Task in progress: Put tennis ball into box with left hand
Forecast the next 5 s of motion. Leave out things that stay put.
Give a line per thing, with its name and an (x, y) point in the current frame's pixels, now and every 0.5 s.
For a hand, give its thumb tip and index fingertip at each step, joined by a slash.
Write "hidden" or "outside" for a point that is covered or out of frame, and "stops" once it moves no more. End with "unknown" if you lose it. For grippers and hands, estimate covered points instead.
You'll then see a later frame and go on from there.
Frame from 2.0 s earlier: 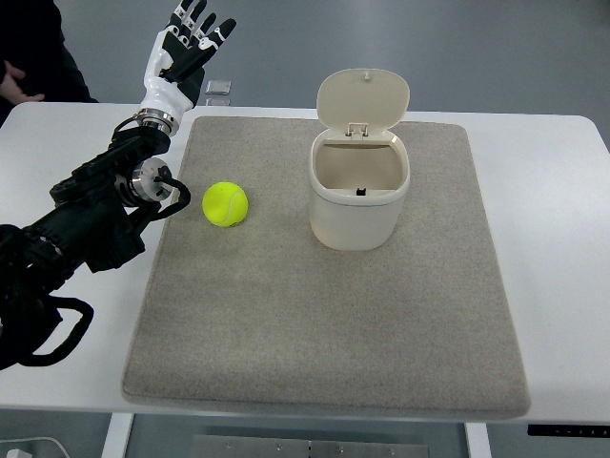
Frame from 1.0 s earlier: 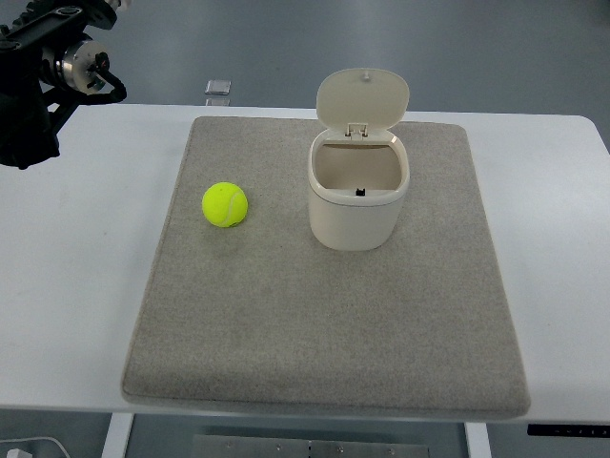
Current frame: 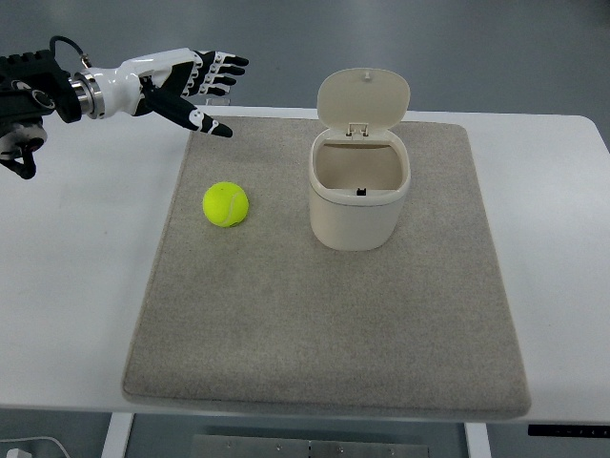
yellow tennis ball: (225, 204) (225, 204) (225, 204) (225, 204) (225, 204) (225, 204) (225, 204) (225, 204) (236, 215) (243, 207) (232, 128)
black and white left robot hand: (231, 134)/(247, 62) (227, 198)/(258, 133) (220, 208)/(254, 144) (218, 223)/(251, 159) (215, 220)/(246, 156) (222, 227)/(254, 164) (223, 233)/(256, 170) (227, 231)/(258, 169) (236, 242)/(267, 185) (244, 228)/(266, 192) (239, 143)/(252, 118)

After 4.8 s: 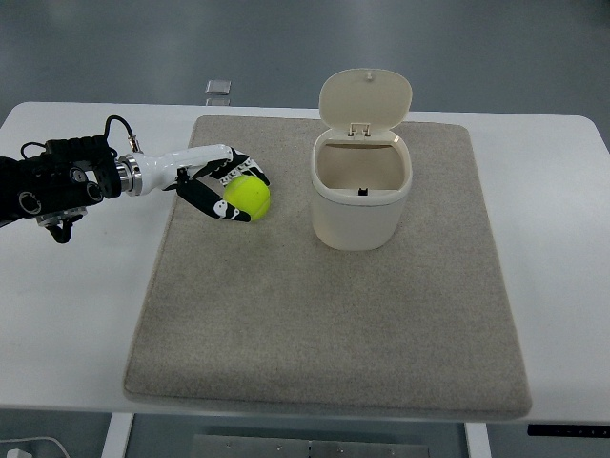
yellow tennis ball: (246, 198) (214, 38) hidden hidden (399, 47) (377, 97) (360, 132) (348, 140) (345, 169) (346, 190) (345, 192)
black and white left robot hand: (249, 219)/(269, 183) (226, 45)/(230, 35) outside outside (396, 75)/(431, 12) (375, 122)/(406, 70) (359, 155)/(388, 109) (347, 162)/(374, 118) (344, 169)/(377, 102) outside outside

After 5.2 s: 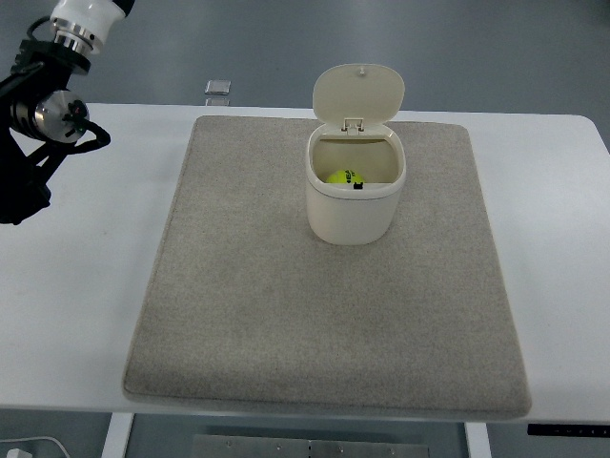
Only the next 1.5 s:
black and white left robot hand: outside (195, 16)/(160, 0) (158, 12)/(129, 0) (194, 43)/(168, 17)

